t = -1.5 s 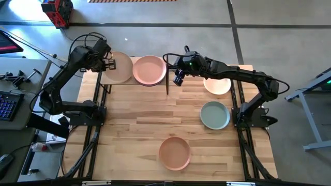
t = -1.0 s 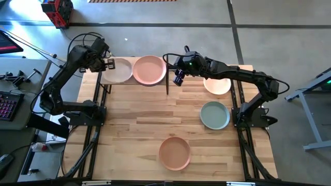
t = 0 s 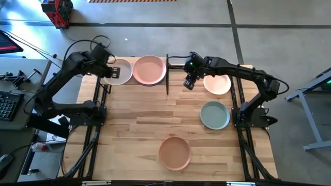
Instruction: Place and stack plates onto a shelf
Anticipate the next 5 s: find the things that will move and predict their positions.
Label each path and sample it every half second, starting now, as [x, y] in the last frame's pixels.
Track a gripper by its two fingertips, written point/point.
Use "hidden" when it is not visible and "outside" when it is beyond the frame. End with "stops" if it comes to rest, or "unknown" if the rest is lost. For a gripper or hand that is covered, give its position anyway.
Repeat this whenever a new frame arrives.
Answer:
pale peach plate: [217, 83] [217, 83] [217, 83] [217, 83] [217, 83] [217, 83] [213, 82] [210, 82] [204, 90] [200, 95] [189, 103]
robot's left gripper: [110, 74]/[111, 75] [124, 75]/[125, 76] [132, 81]/[133, 81] [141, 84]/[142, 85] [142, 86]/[143, 86] [142, 86]/[143, 86] [141, 87]/[142, 87] [138, 91]/[138, 91] [137, 95]/[138, 95] [136, 102]/[136, 103] [140, 104]/[141, 105]
robot's right gripper: [186, 79]/[188, 75] [197, 86]/[200, 83] [205, 90]/[208, 88] [208, 93]/[211, 91] [209, 93]/[211, 92] [210, 93]/[210, 93] [207, 88]/[207, 88] [203, 88]/[203, 88] [195, 93]/[195, 93] [194, 102]/[194, 102] [188, 111]/[188, 111]

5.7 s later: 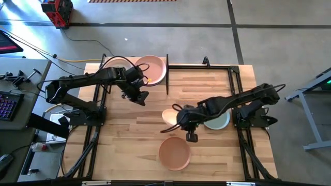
pale peach plate: [176, 119] [172, 118] [169, 117] [166, 116] [165, 115] [165, 114] [164, 112] [163, 111] [166, 108] [169, 106] [167, 110]
robot's left gripper: [144, 105]/[144, 105] [144, 105]/[145, 105] [148, 105]/[150, 105] [149, 106]/[151, 107] [152, 108]/[154, 108] [151, 109]/[153, 109] [150, 110]/[152, 110] [149, 112]/[151, 112] [150, 112]/[152, 112] [153, 111]/[153, 111] [152, 111]/[153, 111]
robot's right gripper: [182, 129]/[182, 129] [178, 131]/[178, 131] [175, 128]/[175, 128] [174, 128]/[174, 128] [172, 126]/[172, 126] [172, 126]/[172, 126] [169, 120]/[169, 120] [168, 121]/[168, 121] [166, 120]/[166, 120] stops

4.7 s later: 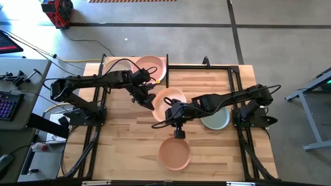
pale peach plate: [169, 105] [166, 114] [157, 105] [147, 94] [133, 74] [121, 59] [118, 63] [116, 68] [117, 69] stops
robot's left gripper: [153, 111]/[153, 111] [152, 111]/[152, 111] [143, 108]/[143, 108] [135, 94]/[135, 94] [122, 73]/[122, 73] [107, 69]/[107, 69] [102, 75]/[102, 75] [102, 77]/[102, 77] [103, 77]/[103, 77] [102, 78]/[104, 77] [111, 81]/[113, 80]
robot's right gripper: [166, 122]/[166, 122] [165, 121]/[165, 118] [165, 115]/[165, 109] [165, 95]/[165, 89] [170, 75]/[171, 69] [174, 66]/[175, 61] [174, 68]/[175, 62] [174, 69]/[175, 64] [175, 68]/[175, 62] [176, 66]/[177, 61] [177, 66]/[177, 61]

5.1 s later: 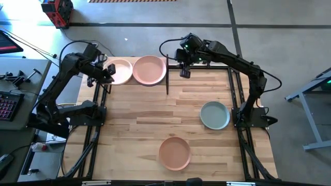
robot's left gripper: [112, 82]/[114, 81] [112, 84]/[114, 83] [114, 85]/[116, 84] [115, 86]/[117, 85] [118, 92]/[120, 92] [120, 100]/[121, 101] [119, 106]/[121, 108] [125, 110]/[127, 112] [128, 110]/[129, 112] [128, 109]/[129, 111] [129, 107]/[130, 109]
robot's right gripper: [177, 66]/[177, 61] [177, 66]/[177, 61] [177, 66]/[177, 61] [177, 66]/[177, 61] [181, 75]/[183, 71] [181, 94]/[184, 91] [189, 116]/[193, 113] [201, 122]/[205, 120] [201, 124]/[205, 121] [203, 124]/[203, 123] [197, 127]/[197, 127]

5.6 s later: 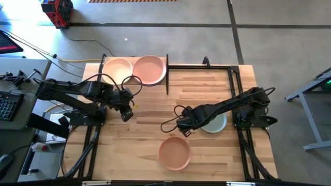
pale green plate: [212, 118] [212, 118] [212, 118] [212, 119] [203, 117] [192, 115] [178, 115] [169, 119] [167, 121] [167, 119] [167, 117]
robot's left gripper: [130, 108]/[131, 110] [130, 110]/[131, 112] [130, 110]/[131, 112] [130, 110]/[131, 112] [130, 109]/[131, 112] [129, 109]/[130, 112] [128, 113]/[131, 115] [143, 115]/[146, 115] [150, 119]/[153, 119] [151, 117]/[155, 117] [151, 117]/[155, 117]
robot's right gripper: [192, 123]/[192, 123] [196, 127]/[198, 125] [198, 128]/[202, 126] [201, 129]/[202, 128] [199, 132]/[199, 132] [190, 125]/[190, 125] [182, 128]/[182, 128] [177, 132]/[177, 132] [179, 133]/[179, 133] [180, 132]/[180, 132] [177, 128]/[177, 128]

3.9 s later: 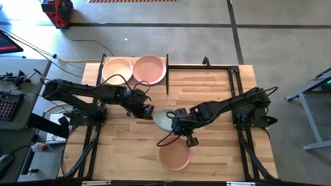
pale green plate: [168, 121] [167, 119] [167, 117] [167, 115] [167, 114] [166, 111] [158, 107] [148, 100] [131, 83] [113, 66] [112, 65]
robot's left gripper: [149, 119]/[153, 119] [151, 118]/[155, 118] [151, 117]/[155, 117] [152, 117]/[154, 117] [153, 116]/[153, 116] [152, 115]/[153, 115] [149, 111]/[149, 111] [134, 105]/[134, 105] [125, 92]/[125, 92] [105, 79]/[105, 79] [100, 81]/[100, 81]
robot's right gripper: [179, 132]/[179, 132] [180, 133]/[180, 133] [177, 129]/[177, 129] [176, 127]/[176, 127] [175, 127]/[175, 127] [175, 129]/[174, 125] [179, 129]/[177, 124] [178, 129]/[176, 123] [174, 127]/[172, 121] stops

